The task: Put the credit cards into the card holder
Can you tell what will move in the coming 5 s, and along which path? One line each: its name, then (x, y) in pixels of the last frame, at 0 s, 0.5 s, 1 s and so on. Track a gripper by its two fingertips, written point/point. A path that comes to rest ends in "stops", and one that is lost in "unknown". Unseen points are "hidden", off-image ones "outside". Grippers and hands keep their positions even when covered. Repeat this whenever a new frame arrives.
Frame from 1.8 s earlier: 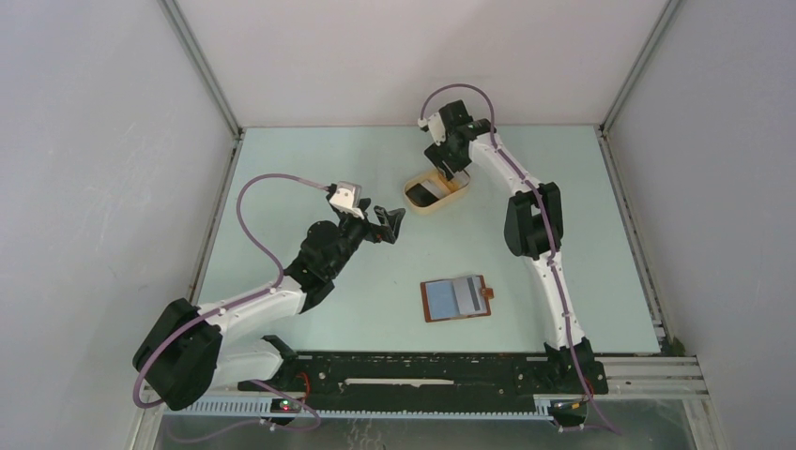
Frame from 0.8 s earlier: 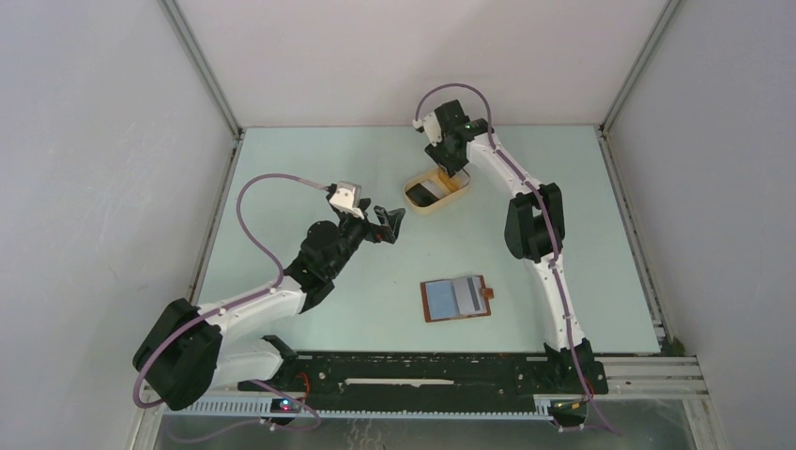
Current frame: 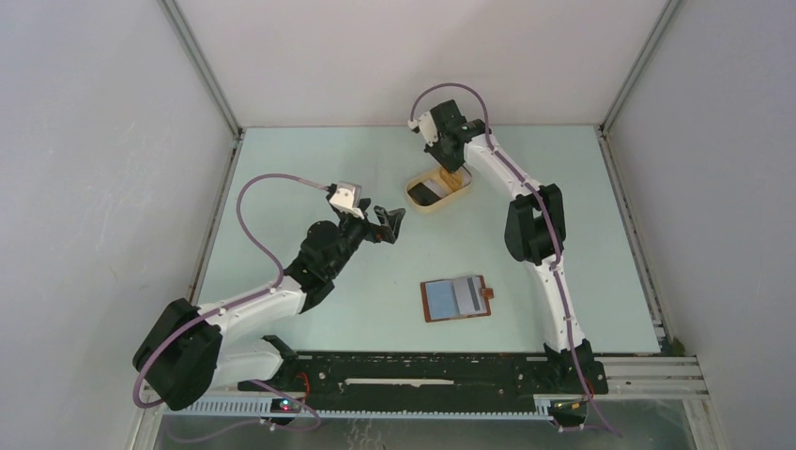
orange credit card: (449, 179) (452, 177) (455, 201) (457, 233) (460, 264) (461, 266) (445, 287) (441, 295) stops
robot's left gripper: (371, 200)/(402, 209) (371, 199)/(402, 208) (382, 213)/(407, 225) (422, 272)/(429, 291) (438, 259)/(444, 265) (449, 258)/(449, 258) (426, 273)/(426, 273) (436, 284)/(436, 284) stops
robot's right gripper: (454, 167)/(455, 166) (452, 166)/(452, 166) (455, 190)/(455, 190) (467, 254)/(467, 254) (459, 261)/(459, 261) (457, 263)/(457, 263) (473, 272)/(474, 253) (478, 304)/(476, 293) stops

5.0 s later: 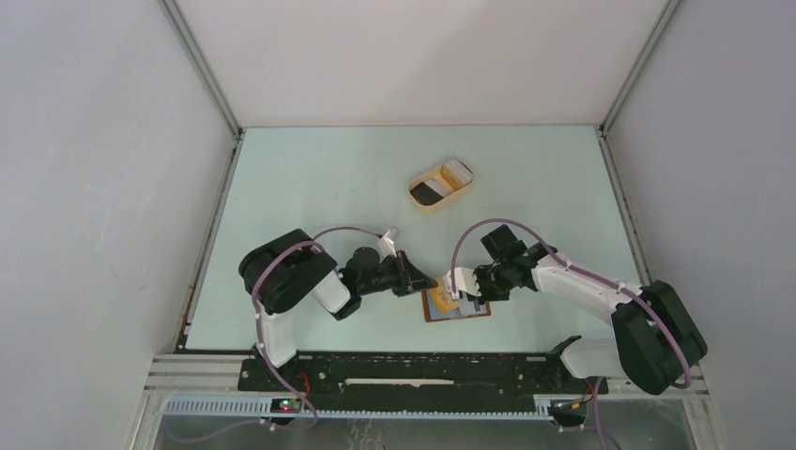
orange credit card: (445, 295) (446, 295) (449, 297) (452, 299) (455, 300) (456, 300) (456, 300) (456, 300) (457, 300) stops
robot's left gripper: (437, 283)/(437, 283) (438, 282)/(438, 282) (441, 286)/(441, 286) (446, 286)/(446, 286) (447, 287)/(447, 287) stops
robot's right gripper: (478, 298)/(478, 297) (478, 298)/(478, 297) (478, 298)/(478, 297) (478, 298)/(478, 297) (477, 299)/(476, 298) (476, 299)/(475, 298) (476, 299)/(475, 297) (475, 298)/(475, 296) (475, 298)/(474, 296) (465, 294)/(464, 289) (439, 309)/(437, 306)

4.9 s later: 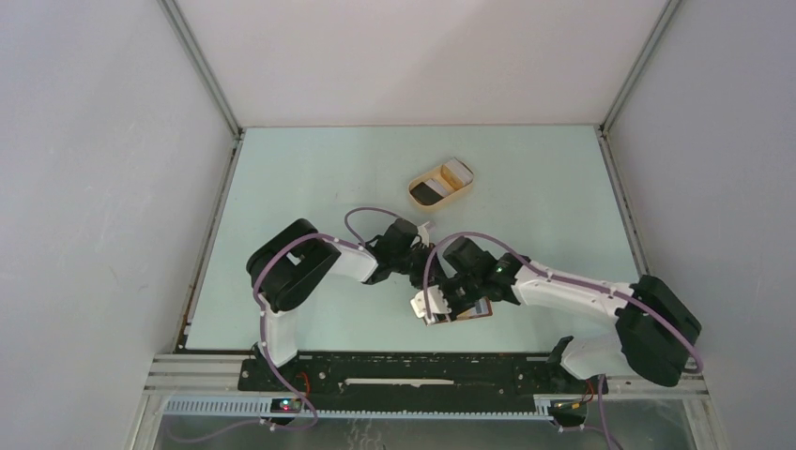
orange credit card: (463, 300) (464, 300) (466, 299) (468, 298) (469, 298) hidden hidden hidden (459, 282) stops
robot's left gripper: (452, 290)/(452, 290) (451, 290)/(453, 290) (451, 290)/(455, 289) (451, 290)/(458, 289) (451, 290)/(460, 288) (451, 290)/(460, 288) (451, 289)/(460, 287) (441, 289)/(452, 287) (419, 273)/(430, 276) (371, 247)/(396, 260) (360, 234)/(389, 247)
robot's right gripper: (439, 309)/(437, 304) (442, 306)/(442, 306) (449, 299)/(449, 299) (464, 293)/(464, 293) (449, 305)/(448, 304) (454, 298)/(454, 298) (462, 294)/(462, 294) (466, 286)/(466, 282) (467, 322)/(467, 322) (461, 318)/(461, 318) (457, 246)/(456, 223)

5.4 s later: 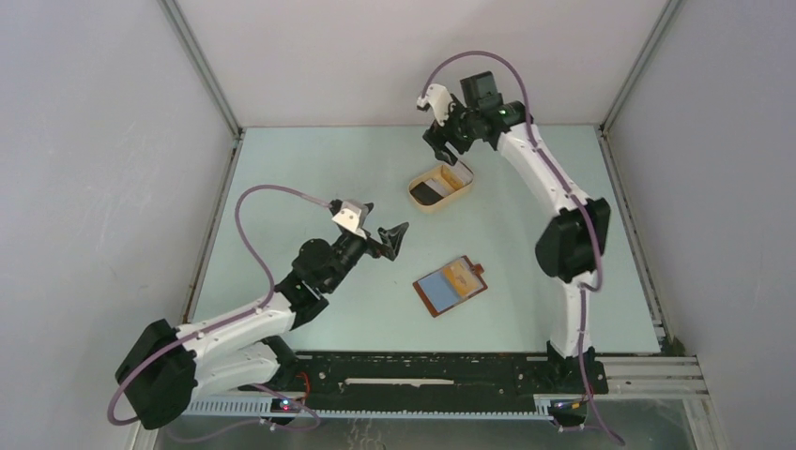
robot's right gripper: (439, 156)/(452, 134) (448, 174)/(463, 156) (452, 178)/(468, 161) (453, 179)/(468, 163) (455, 178)/(468, 163) (455, 178)/(468, 163) (456, 174)/(470, 159) stops

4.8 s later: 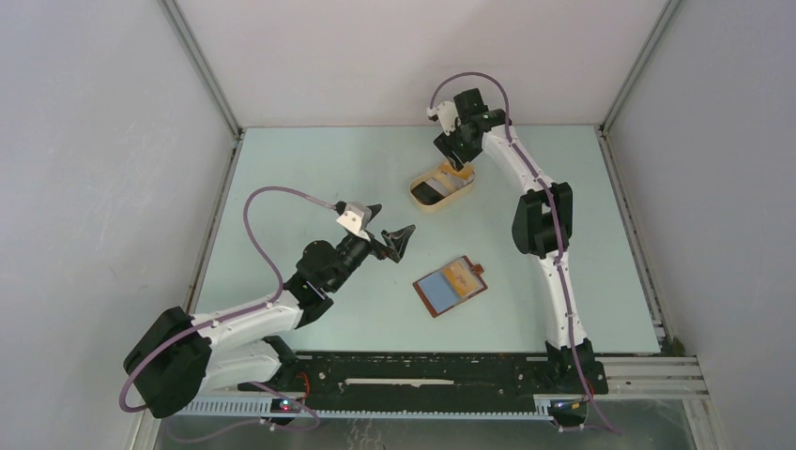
orange credit card: (456, 170) (454, 173) (453, 175) (454, 174) (453, 173) (453, 169) (452, 180) (463, 226) (462, 236) (456, 241) (453, 243)
robot's left gripper: (382, 206)/(413, 225) (382, 206)/(413, 225) (382, 206)/(413, 225) (382, 206)/(413, 225) (382, 206)/(413, 225) (382, 205)/(413, 224) (381, 209)/(409, 227) (404, 250)/(415, 266) (423, 251)/(432, 257) (436, 242)/(442, 244) (439, 238)/(439, 238)
robot's right gripper: (457, 166)/(472, 153) (456, 171)/(471, 158) (457, 170)/(467, 161) (457, 169)/(464, 162) (457, 167)/(457, 167) (453, 165)/(453, 165) (452, 176)/(452, 176) (468, 223)/(468, 223) (464, 231)/(464, 231) (458, 236)/(458, 236) (455, 239)/(455, 239)

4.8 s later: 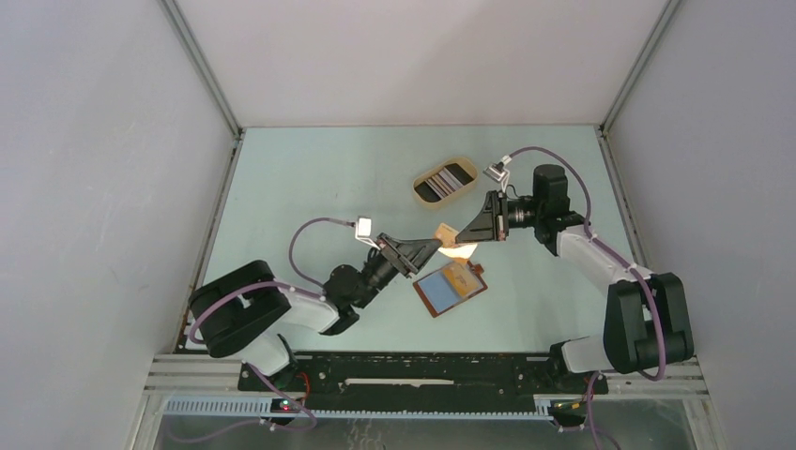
orange credit card: (455, 242) (449, 246) (442, 278) (440, 292) (448, 283) (456, 276) (460, 275) (459, 276) stops
robot's left gripper: (438, 240)/(440, 240) (433, 238)/(433, 238) (433, 277)/(433, 277) (435, 280)/(435, 280) (431, 272)/(435, 276) (419, 278)/(421, 279) (434, 290)/(434, 290) stops
robot's right gripper: (455, 239)/(455, 239) (456, 235)/(455, 230) (454, 266)/(453, 257) (445, 279)/(444, 272) (446, 277)/(446, 277) (464, 252)/(464, 252) (464, 260)/(464, 260) (463, 262)/(463, 262) stops

